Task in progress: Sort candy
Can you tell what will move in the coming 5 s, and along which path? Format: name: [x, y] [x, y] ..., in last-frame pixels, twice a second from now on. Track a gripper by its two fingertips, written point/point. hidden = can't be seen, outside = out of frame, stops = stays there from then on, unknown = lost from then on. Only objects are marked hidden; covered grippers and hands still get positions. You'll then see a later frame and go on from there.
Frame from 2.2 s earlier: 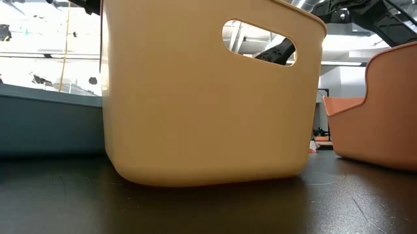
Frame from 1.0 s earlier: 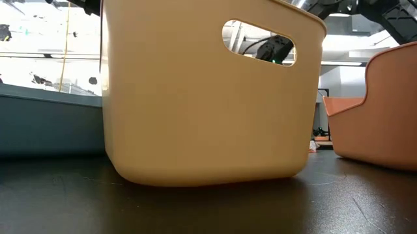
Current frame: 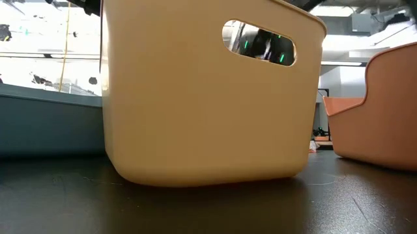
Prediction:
left gripper: [166, 52]/[176, 45] [156, 58]/[166, 52] outside outside [169, 58]/[190, 58] [179, 80]/[191, 80] [176, 73]/[185, 73] [173, 72]/[181, 72] [171, 70]/[179, 70] [177, 61]/[185, 61] [182, 58]/[190, 58]
right gripper: [257, 117]/[265, 117] [352, 42]/[360, 42] [388, 88]/[399, 88] [347, 64]/[355, 65] [314, 44]/[319, 46] [311, 39]/[316, 41] stops

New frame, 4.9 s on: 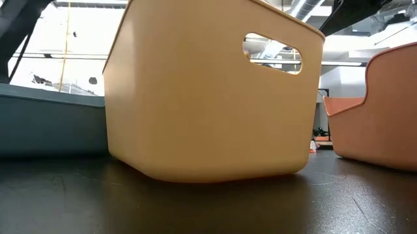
left gripper: [182, 58]/[190, 58] [182, 58]/[190, 58] [174, 56]/[183, 56] [166, 56]/[180, 56] [167, 45]/[183, 45] [170, 44]/[186, 44] [178, 72]/[191, 72] [178, 66]/[191, 66] [176, 52]/[189, 52] [187, 63]/[197, 57] [188, 68]/[198, 61]
right gripper: [311, 39]/[316, 41] [311, 39]/[316, 41] [308, 39]/[313, 41] [304, 41]/[309, 43] [301, 41]/[305, 43] [300, 41]/[304, 43] [299, 41]/[303, 43] [277, 59]/[286, 61] [251, 81]/[264, 84] [245, 114]/[264, 117] [242, 126]/[259, 128]

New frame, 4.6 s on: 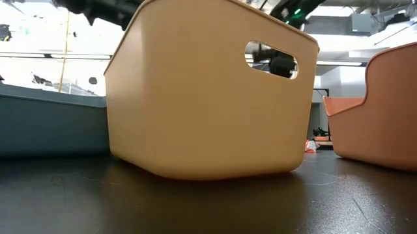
left gripper: [189, 65]/[199, 58] [188, 68]/[198, 62] [187, 72]/[196, 65] [185, 76]/[195, 69] [183, 82]/[193, 76] [185, 79]/[194, 73] [188, 70]/[198, 64] [181, 55]/[194, 51] [181, 64]/[195, 62] [182, 78]/[199, 78] [185, 78]/[194, 78]
right gripper: [244, 120]/[264, 124] [242, 127]/[257, 129] [240, 134]/[251, 135] [247, 129]/[254, 129] [291, 75]/[298, 75] [330, 70]/[340, 70] [364, 98]/[380, 98] [341, 69]/[349, 70] [316, 51]/[321, 53] [293, 40]/[298, 42] [292, 39]/[297, 41]

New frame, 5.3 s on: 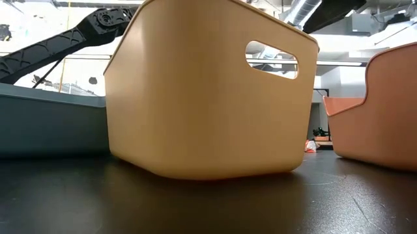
left gripper: [186, 78]/[194, 78] [182, 58]/[190, 58] [179, 33]/[189, 33] outside outside outside outside outside outside outside outside
right gripper: [291, 39]/[296, 41] [260, 47]/[265, 49] [218, 107]/[231, 110] [215, 115]/[227, 117] [212, 122]/[223, 124] [208, 130]/[218, 130] [212, 92]/[222, 92] [214, 61]/[224, 61] [211, 58]/[221, 58] [215, 74]/[226, 74] [230, 115]/[244, 115]

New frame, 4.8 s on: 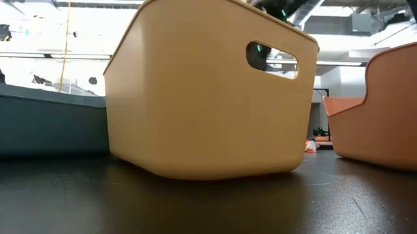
right gripper: [228, 107]/[241, 107] [234, 128]/[247, 128] [239, 140]/[249, 140] [239, 124]/[246, 124] [222, 85]/[230, 85] [222, 83]/[233, 83] [238, 114]/[254, 114] [244, 140]/[255, 140] [234, 106]/[242, 106] [221, 75]/[229, 75] [212, 62]/[222, 62]

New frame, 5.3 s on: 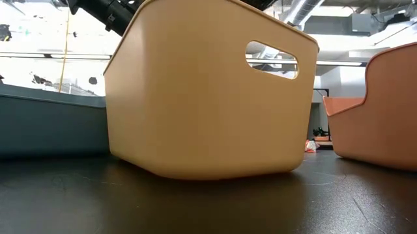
left gripper: [187, 78]/[195, 73] [187, 78]/[195, 73] [176, 94]/[184, 89] [166, 104]/[174, 99] [169, 100]/[177, 95] [183, 86]/[191, 81] [186, 92]/[194, 87] [186, 98]/[194, 93] [186, 104]/[194, 99] [184, 105]/[192, 100] [183, 107]/[191, 102]
right gripper: [208, 58]/[222, 58] [244, 91]/[257, 91] [261, 120]/[270, 120] [277, 130]/[287, 130] [272, 127]/[281, 127] [249, 112]/[259, 112] [241, 108]/[251, 108] [243, 111]/[253, 111] [244, 114]/[254, 114] [258, 120]/[267, 120] [271, 126]/[281, 126]

